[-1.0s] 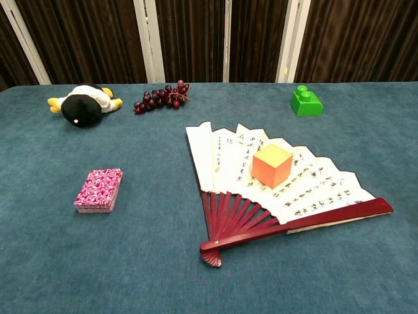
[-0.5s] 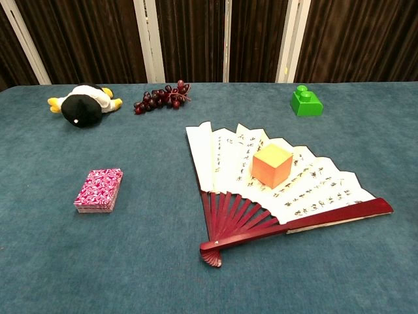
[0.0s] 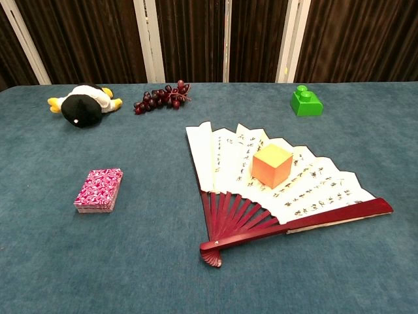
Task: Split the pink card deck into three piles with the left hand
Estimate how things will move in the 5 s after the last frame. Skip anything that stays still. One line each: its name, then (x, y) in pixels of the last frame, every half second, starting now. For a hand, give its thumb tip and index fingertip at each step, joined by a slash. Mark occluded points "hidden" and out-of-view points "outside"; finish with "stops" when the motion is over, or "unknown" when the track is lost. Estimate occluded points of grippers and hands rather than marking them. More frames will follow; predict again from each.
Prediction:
pink patterned card stack: (99, 188) (99, 188) (99, 188) (100, 188) (101, 189) (96, 188) (83, 240) (85, 252) stops
left robot hand: outside (29, 205)/(62, 144) (75, 209)/(101, 161) (87, 213)/(109, 168) (89, 211)/(110, 170) (81, 212)/(107, 167) (62, 270)/(107, 211) (47, 271)/(104, 192) (56, 230)/(99, 161) (77, 213)/(104, 162) (89, 213)/(111, 169)

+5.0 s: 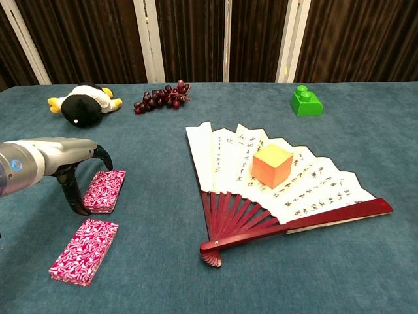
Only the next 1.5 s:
pink patterned card stack: (103, 191) (107, 190) (104, 173) (49, 169)
left robot hand: (89, 213)/(111, 169) (95, 211)/(112, 170) (91, 194)/(108, 154) (34, 191)/(54, 150)

